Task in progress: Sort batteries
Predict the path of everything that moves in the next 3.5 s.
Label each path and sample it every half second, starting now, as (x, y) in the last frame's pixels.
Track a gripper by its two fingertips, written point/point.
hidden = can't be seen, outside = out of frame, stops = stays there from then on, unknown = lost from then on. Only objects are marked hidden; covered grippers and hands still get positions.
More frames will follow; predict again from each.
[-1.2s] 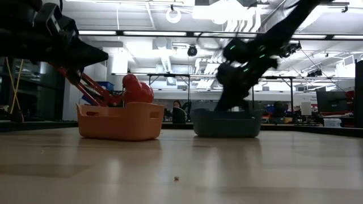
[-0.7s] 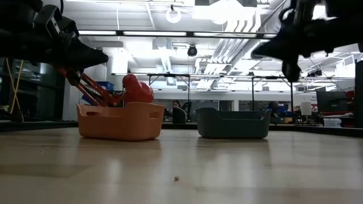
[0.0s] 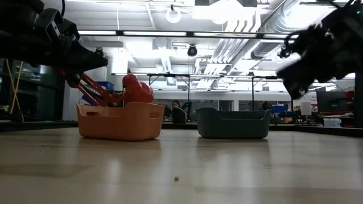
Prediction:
robot's left gripper: (107, 62)/(107, 62) (99, 65)/(99, 65) (95, 48)/(95, 47) (93, 47)/(93, 47) (80, 37)/(79, 37) (80, 43)/(80, 43) stops
robot's right gripper: (276, 73)/(276, 73) (291, 87)/(291, 87) (293, 31)/(293, 31) (293, 40)/(293, 40) (293, 46)/(293, 46) stops

